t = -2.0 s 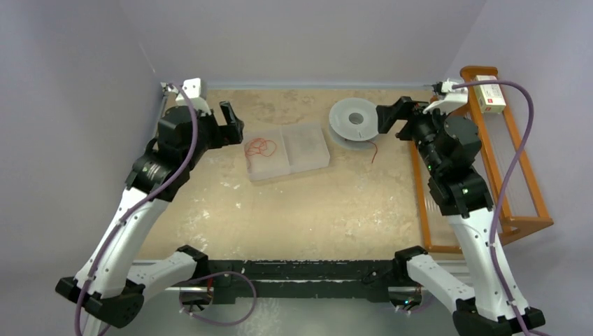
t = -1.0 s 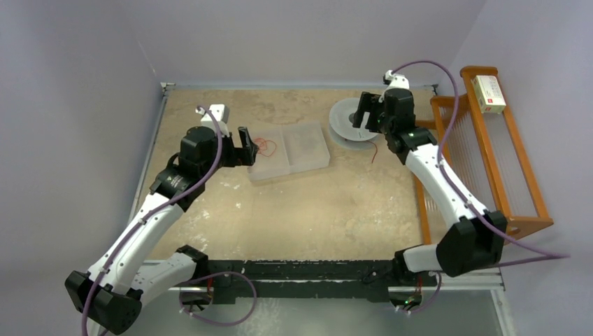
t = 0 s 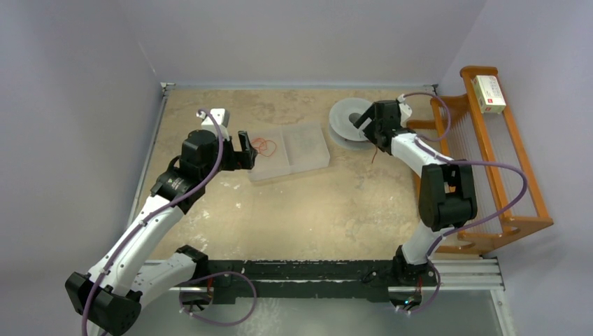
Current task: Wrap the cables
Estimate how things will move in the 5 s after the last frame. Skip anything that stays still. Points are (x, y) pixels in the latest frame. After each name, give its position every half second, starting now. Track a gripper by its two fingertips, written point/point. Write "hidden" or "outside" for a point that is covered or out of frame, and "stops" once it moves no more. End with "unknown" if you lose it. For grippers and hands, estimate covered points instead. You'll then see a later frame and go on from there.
white cable spool: (354, 123) (354, 123) (354, 123) (354, 120) (353, 118) (359, 115) (365, 112) (368, 105) (346, 101) (317, 116) (275, 144)
robot's left gripper: (228, 150)/(256, 151) (228, 151)/(255, 152) (228, 151)/(255, 152) (227, 151)/(255, 152) (226, 151)/(254, 152) (226, 151)/(254, 152) (225, 151)/(253, 152) (224, 150)/(252, 151) (215, 148)/(245, 148) (193, 148)/(225, 143) (184, 151)/(216, 146)
robot's right gripper: (359, 125)/(376, 140) (358, 132)/(371, 149) (360, 125)/(369, 141) (360, 127)/(366, 139) (363, 127)/(365, 130) (368, 120)/(368, 122) (373, 116)/(373, 116) (376, 103)/(376, 103) (360, 98)/(361, 98) (327, 114)/(327, 114) (288, 144)/(288, 143)

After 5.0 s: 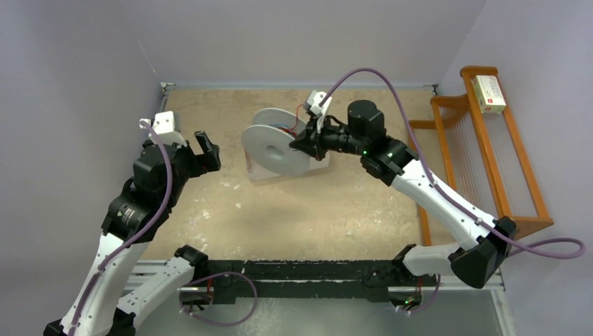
white cable spool: (277, 142) (247, 171) (243, 176) (243, 180) stops
robot's left gripper: (184, 151)/(217, 146) (164, 151)/(198, 144) (172, 161)/(206, 157) (176, 163)/(210, 159) stops
robot's right gripper: (290, 142)/(290, 142) (259, 172)/(259, 172) (250, 181)/(250, 181) (250, 185)/(250, 185) (250, 187)/(250, 187) (250, 190)/(250, 185) (250, 192)/(250, 184) (250, 190)/(250, 185) (250, 188)/(250, 188) (248, 187)/(248, 187) (247, 184)/(247, 181)

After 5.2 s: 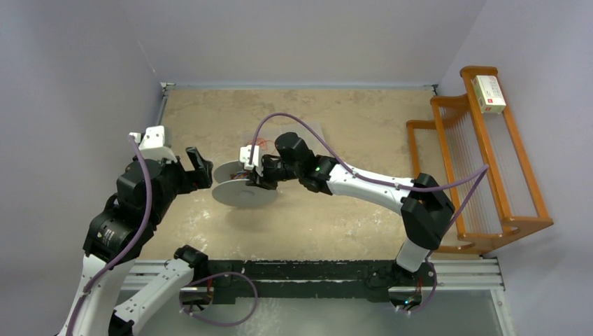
white cable spool: (244, 184) (246, 184) (248, 184) (252, 184) (254, 184) (257, 183) (263, 183) (274, 183) (282, 183) stops
robot's left gripper: (178, 166)/(211, 162) (178, 166)/(211, 163) (179, 166)/(212, 163) (180, 166)/(212, 163) (179, 166)/(212, 163) (179, 166)/(212, 163) (181, 168)/(214, 165) (191, 169)/(222, 167) stops
robot's right gripper: (247, 183)/(247, 178) (247, 183)/(247, 175) (247, 184)/(247, 174) (247, 182)/(247, 177) (245, 181)/(246, 176) (243, 181)/(244, 172) (253, 160)/(256, 150) (289, 155)/(294, 147) (294, 163)/(299, 157) (293, 163)/(297, 158) (297, 180)/(297, 180)

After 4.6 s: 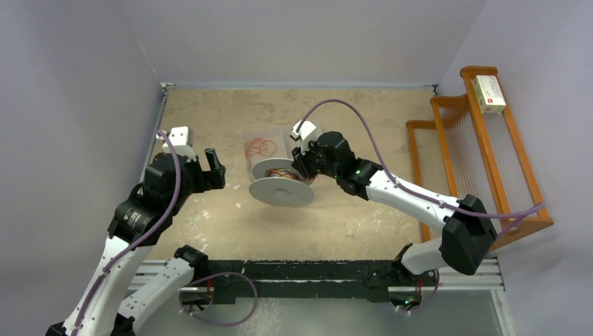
white cable spool: (282, 182) (279, 184) (264, 180) (250, 177) (246, 173) (243, 173) (242, 174) (242, 175) (237, 183) (228, 188) (226, 187)
robot's left gripper: (193, 170)/(224, 168) (192, 170)/(224, 168) (192, 170)/(223, 168) (199, 179)/(228, 173) (202, 177)/(231, 169) (207, 174)/(229, 168) (216, 166)/(219, 164) (215, 167)/(218, 166) (212, 169)/(214, 168) (205, 168)/(207, 168) (203, 170)/(205, 169)
robot's right gripper: (292, 164)/(297, 160) (295, 182)/(295, 182) (276, 186)/(276, 186) (262, 171)/(262, 171) (258, 167)/(258, 167) (253, 166)/(253, 166) (257, 166)/(257, 166) (254, 181)/(258, 175) (248, 199)/(255, 187) (242, 210)/(249, 195) (249, 203)/(257, 187)

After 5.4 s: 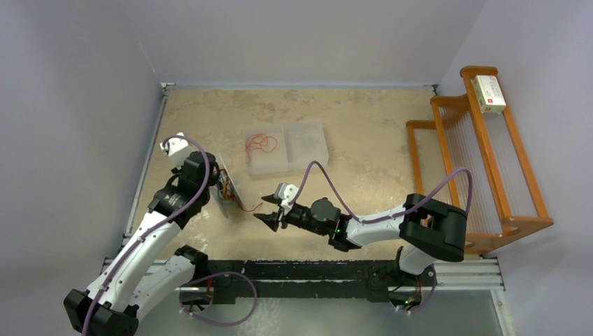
white cable spool: (225, 186) (230, 184) (236, 183) (226, 188) (227, 189) (229, 192) (234, 199) stops
thin red wire: (260, 145) (261, 144) (262, 142) (262, 142) (262, 142) (263, 142) (266, 142) (269, 141) (275, 135) (283, 131) (290, 137)
robot's left gripper: (203, 171)/(205, 170) (203, 172)/(204, 170) (203, 171)/(205, 170) (196, 170)/(198, 169) (197, 171)/(202, 168) (196, 172)/(202, 168) (201, 176)/(206, 173) (205, 176)/(210, 173) (195, 169)/(207, 162) (210, 132)/(227, 128) (264, 139)/(275, 141)
robot's right gripper: (253, 213)/(260, 198) (259, 197)/(270, 183) (268, 152)/(280, 142) (260, 151)/(270, 142) (255, 151)/(264, 141) (259, 148)/(259, 148) (262, 145)/(262, 145) (267, 147)/(267, 147) (272, 140)/(272, 140) (287, 134)/(287, 134) (293, 146)/(293, 146)

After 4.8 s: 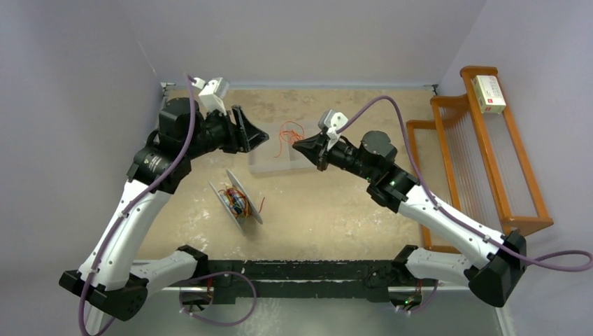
thin red wire: (290, 136) (289, 139) (290, 140) (291, 143) (284, 175) (291, 179) (292, 176) (289, 174) (292, 173) (287, 174) (293, 174)
robot's left gripper: (254, 135)/(267, 135) (272, 150)/(281, 153) (279, 151)/(286, 155) (286, 156)/(287, 156) (285, 155)/(285, 155) (287, 156)/(287, 156) (287, 150)/(288, 150) stops
robot's right gripper: (294, 143)/(294, 143) (294, 146)/(294, 146) (294, 145)/(294, 145) (294, 149)/(294, 149) (298, 157)/(307, 143) (309, 162)/(320, 144) (306, 180)/(315, 158) (307, 187)/(315, 171) (304, 179)/(312, 168) (295, 173)/(303, 162) (293, 174)/(300, 165)

